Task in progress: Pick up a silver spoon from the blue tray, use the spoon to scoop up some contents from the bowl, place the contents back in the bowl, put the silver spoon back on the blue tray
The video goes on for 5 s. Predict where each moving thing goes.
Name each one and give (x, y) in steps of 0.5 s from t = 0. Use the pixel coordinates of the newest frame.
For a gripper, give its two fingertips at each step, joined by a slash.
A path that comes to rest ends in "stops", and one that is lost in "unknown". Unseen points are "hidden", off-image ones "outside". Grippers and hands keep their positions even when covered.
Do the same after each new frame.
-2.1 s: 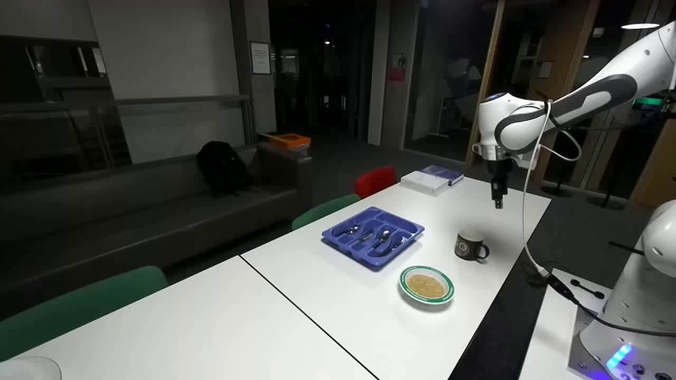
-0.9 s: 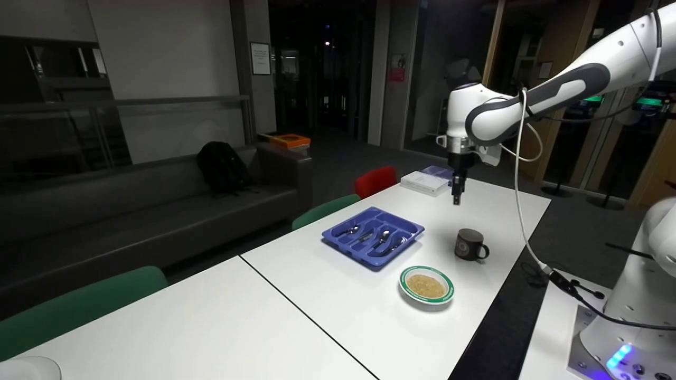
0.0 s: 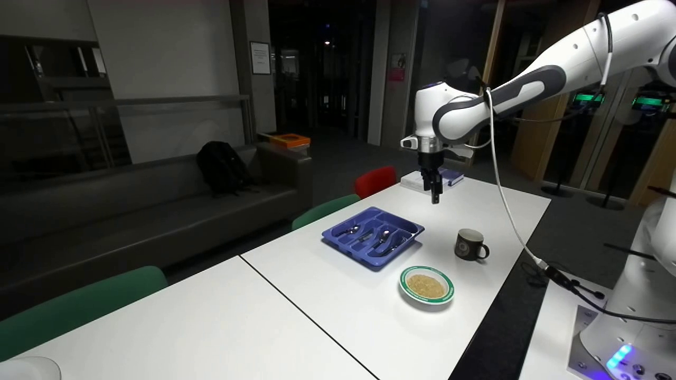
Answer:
gripper: (427, 190)/(434, 202) (421, 191)/(431, 205) (395, 193)/(410, 205) (387, 199)/(406, 207) (387, 199)/(406, 207) (388, 199)/(406, 207) (388, 199)/(406, 207) (387, 199)/(406, 207) (379, 211)/(398, 220) (372, 216)/(390, 226) (374, 222)/(393, 231)

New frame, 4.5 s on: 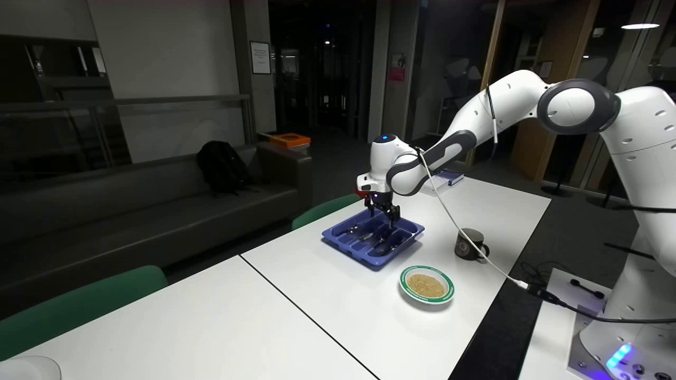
gripper: (372, 216)/(390, 226) (374, 223)/(393, 231) (372, 224)/(391, 233) (365, 230)/(383, 239) (365, 237)/(382, 246) (369, 240)/(381, 247) (371, 242)/(381, 248) (373, 244)/(380, 247) (373, 244)/(377, 246) (370, 248)/(372, 250) (370, 248)/(373, 249)

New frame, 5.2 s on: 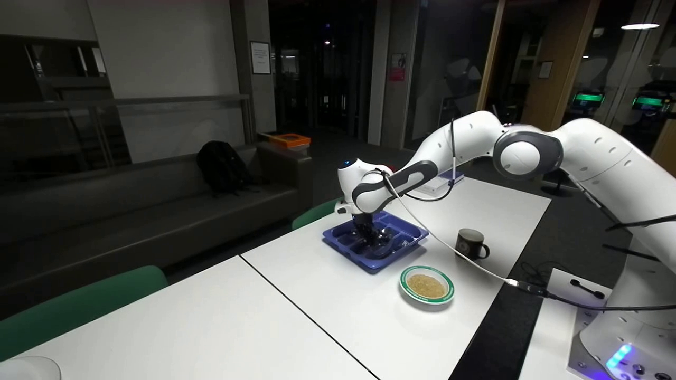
silver spoon: (376, 242) (373, 229) (369, 242) (376, 267) (393, 271) (397, 270) (398, 269) (398, 269) (395, 274) (389, 278) (386, 278)
gripper: (370, 244)/(372, 245) (368, 229)/(370, 230) (363, 241)/(366, 242) (368, 270)/(371, 272) (385, 275)/(388, 277) (389, 273)/(392, 275) (390, 273)/(392, 275) (390, 273)/(392, 275) (388, 276)/(390, 279) (381, 282)/(383, 285) (378, 282)/(380, 285)

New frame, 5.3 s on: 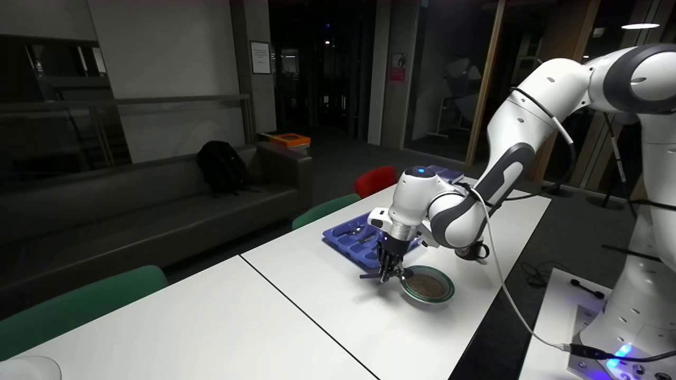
silver spoon: (388, 274) (392, 272) (398, 271) (401, 267) (400, 259) (400, 252) (406, 257) (415, 269) (418, 277) stops
gripper: (380, 276)/(382, 280) (381, 272)/(383, 276) (387, 272)/(388, 276) (387, 270)/(389, 274) (383, 261)/(385, 264) (381, 253)/(384, 257) (389, 260)/(391, 263) (397, 276)/(399, 280) (399, 283)/(402, 286) stops

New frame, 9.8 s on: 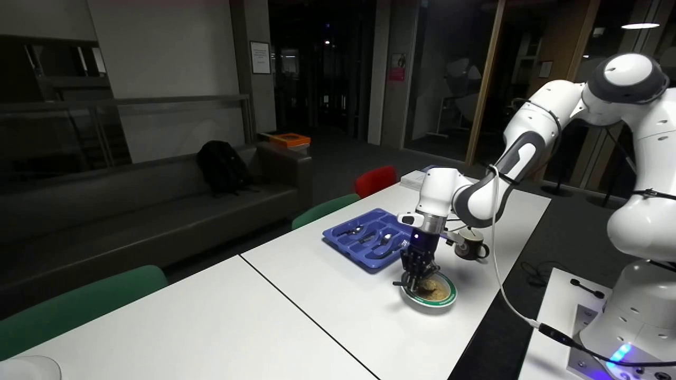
silver spoon: (416, 284) (416, 282) (416, 281) (416, 280) (415, 280) (413, 280) (412, 279) (409, 274) (409, 272) stops
gripper: (408, 288)/(411, 290) (407, 286)/(411, 288) (409, 285)/(412, 287) (410, 284)/(413, 286) (410, 284)/(413, 286) (407, 283)/(410, 285) (405, 282)/(408, 285) (402, 276)/(405, 279) (402, 275)/(405, 278) stops

